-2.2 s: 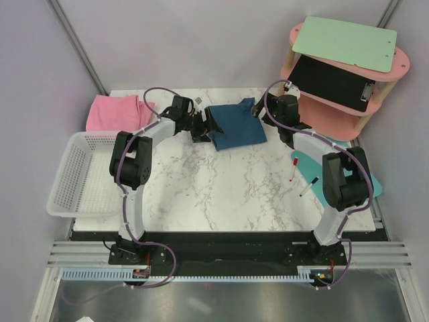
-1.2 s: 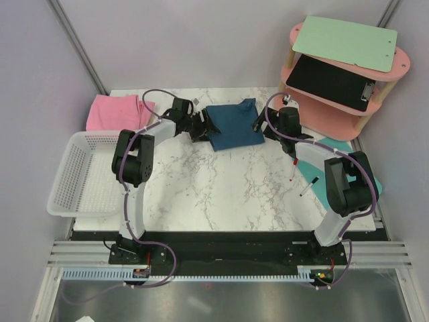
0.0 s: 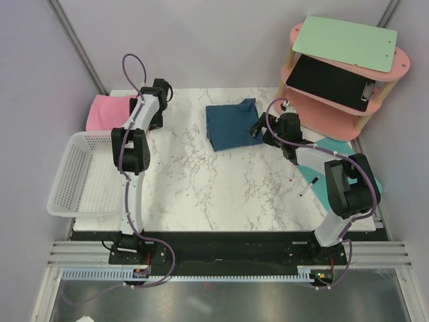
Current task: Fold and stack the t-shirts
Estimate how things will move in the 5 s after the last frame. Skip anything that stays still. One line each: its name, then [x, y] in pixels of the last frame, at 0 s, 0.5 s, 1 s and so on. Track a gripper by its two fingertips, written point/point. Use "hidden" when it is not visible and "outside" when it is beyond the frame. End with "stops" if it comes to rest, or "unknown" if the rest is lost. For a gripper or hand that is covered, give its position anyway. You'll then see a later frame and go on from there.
dark blue folded t-shirt: [235, 125] [235, 125] [235, 125] [235, 125] [235, 125] [235, 125] [235, 125] [238, 123] [227, 118] [200, 111] [181, 111]
pink-topped stack of folded t-shirts: [118, 113] [118, 113] [114, 113] [138, 116] [158, 118] stops
robot's left gripper: [131, 127]/[149, 130] [130, 132]/[148, 136] [132, 138]/[132, 138] [150, 137]/[150, 137] [182, 135]/[187, 135] [189, 133]/[209, 132] [203, 142]/[221, 138] [222, 132]/[227, 131] [224, 129]/[224, 129] [190, 111]/[191, 110] [168, 110]/[169, 110]
robot's right gripper: [249, 130]/[265, 137] [248, 131]/[263, 138] [247, 134]/[262, 140] [248, 140]/[263, 146] [249, 142]/[264, 148] [249, 144]/[265, 150] [250, 145]/[265, 151] [253, 146]/[269, 152] [255, 145]/[271, 151] [254, 150]/[269, 156] [253, 151]/[268, 158]

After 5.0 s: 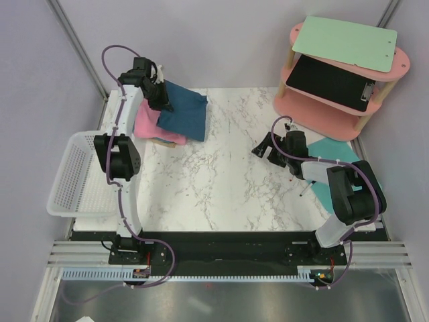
dark blue folded t-shirt: [183, 111] [161, 108] [159, 110] [160, 111] [161, 112] [162, 113] [162, 113] [162, 113] [160, 113] [157, 113] [149, 111]
pink-topped stack of folded t-shirts: [160, 119] [160, 119] [160, 119] [160, 119] [160, 119] [160, 119] [160, 119] [160, 119] [159, 119] [157, 119] [150, 117]
robot's left gripper: [171, 110]/[171, 110] [145, 108]/[145, 108] [138, 115]/[144, 113] [126, 102]/[146, 94] [184, 87]/[184, 87] [194, 102]/[194, 102] [192, 103]/[192, 103] [178, 70]/[178, 70] [190, 108]/[190, 108] [187, 131]/[187, 131] [178, 131]/[178, 131]

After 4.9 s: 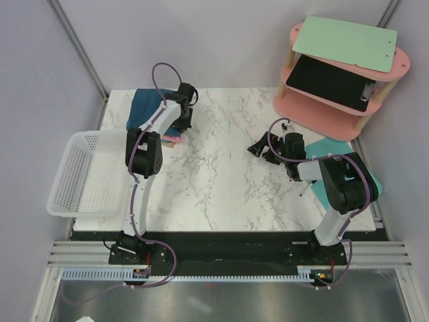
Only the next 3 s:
dark blue folded t-shirt: [154, 112] [136, 107] [134, 107] [126, 107] [115, 107] stops
pink-topped stack of folded t-shirts: [155, 118] [137, 113] [135, 112] [128, 112] [118, 113] stops
robot's left gripper: [182, 132]/[182, 132] [163, 129]/[163, 129] [173, 116]/[173, 116] [154, 120]/[154, 120] [146, 121]/[146, 121] [177, 114]/[198, 115] [177, 162]/[197, 163]
robot's right gripper: [248, 150]/[262, 155] [248, 150]/[262, 155] [248, 150]/[262, 155] [248, 151]/[262, 156] [249, 152]/[263, 157] [256, 157]/[273, 161] [270, 150]/[290, 153]

